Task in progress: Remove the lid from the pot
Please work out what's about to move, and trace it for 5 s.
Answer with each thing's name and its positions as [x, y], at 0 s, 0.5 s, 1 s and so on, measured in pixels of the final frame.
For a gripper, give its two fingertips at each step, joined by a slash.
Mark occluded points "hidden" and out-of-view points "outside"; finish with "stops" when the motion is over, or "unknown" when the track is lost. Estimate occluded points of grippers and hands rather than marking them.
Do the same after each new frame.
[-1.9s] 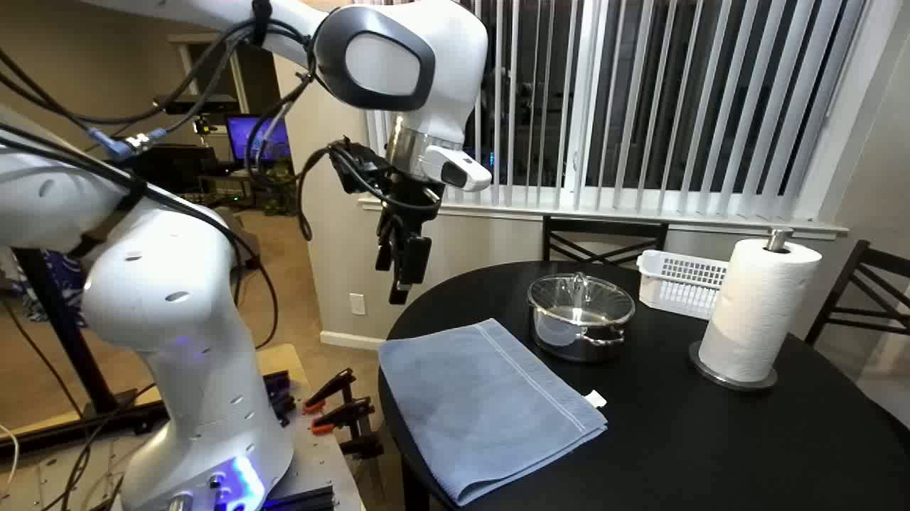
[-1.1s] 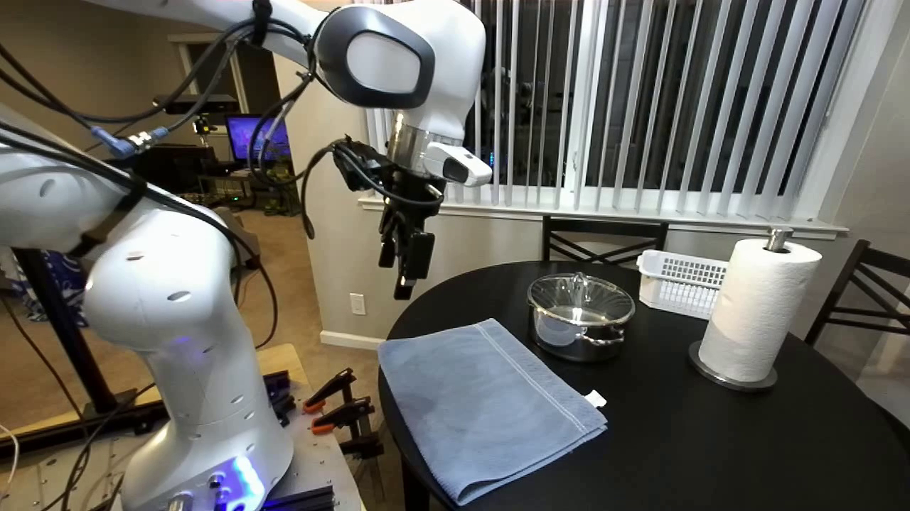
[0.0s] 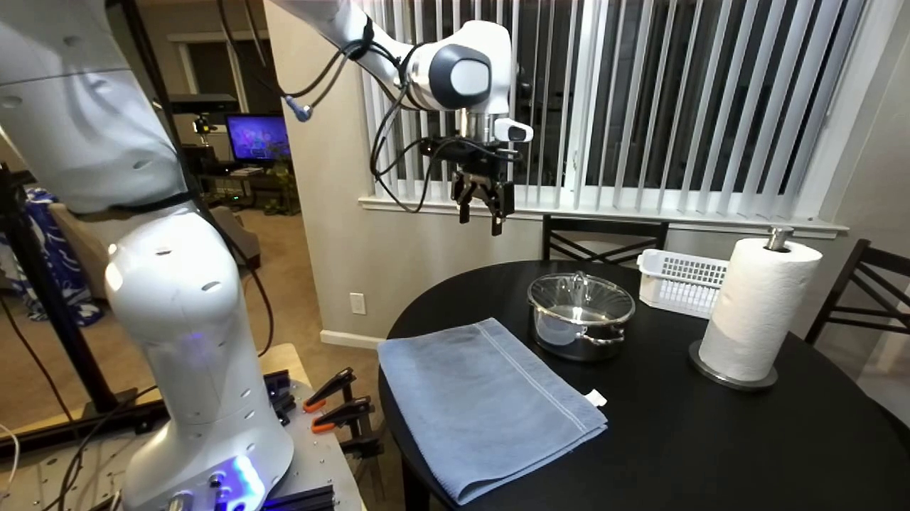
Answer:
gripper: [495, 235]/[466, 225] [513, 242]/[483, 231] [513, 241]/[483, 231] [516, 239]/[485, 230] [556, 224]/[519, 222] [585, 240]/[547, 239] [588, 260]/[553, 263] [594, 263]/[560, 269] [595, 264]/[561, 269] [586, 277]/[556, 283] [591, 274]/[564, 283]

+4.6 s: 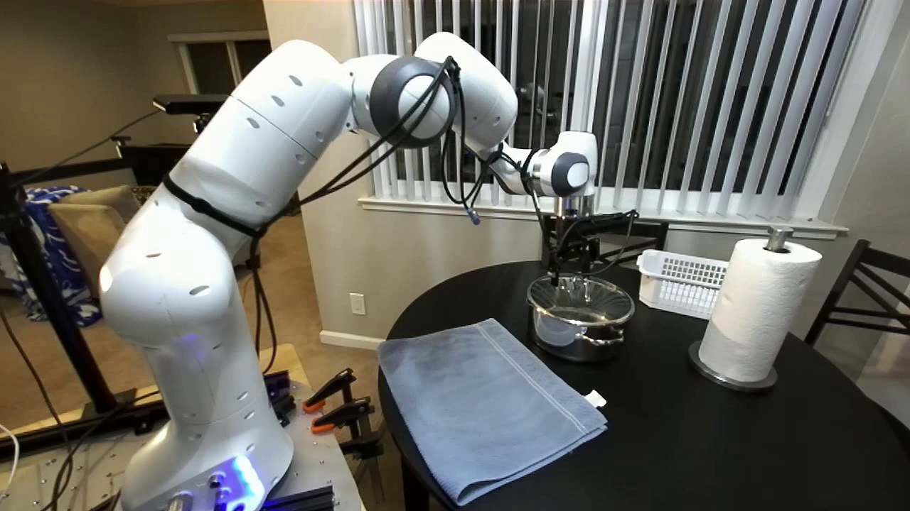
glass pot lid: [580, 298] [580, 298] [580, 298] [580, 298] [581, 298] [583, 294] [581, 277] [568, 280] [544, 298] [517, 330] [517, 339]
gripper: [585, 279]/[557, 286] [592, 272]/[565, 281] [595, 272]/[568, 281] [594, 277]/[572, 284] [587, 281]/[579, 283] [586, 280]/[580, 282] [583, 256]/[577, 257] [574, 259]/[568, 261] [548, 274]/[541, 276] [517, 304]/[511, 307] [512, 318]/[505, 321]

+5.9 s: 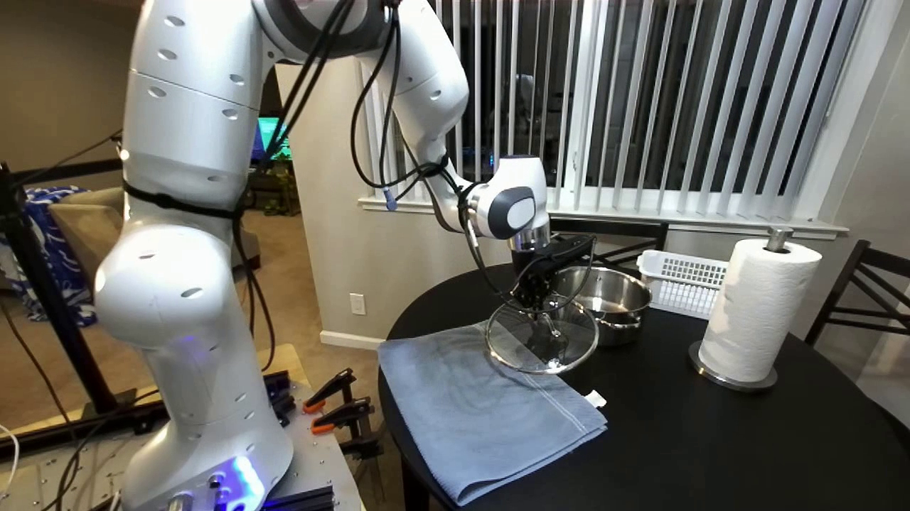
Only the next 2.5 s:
glass pot lid: [540, 334] [557, 328] [571, 326] [560, 334] [508, 354] [457, 374]
blue towel: [485, 405] [485, 405] [485, 405] [480, 405] [466, 407] [453, 410]
gripper: [539, 315]/[534, 319] [562, 306]/[557, 310] [570, 309]/[566, 312] [561, 321]/[558, 324] [506, 360]/[502, 363] [446, 361]/[441, 364]

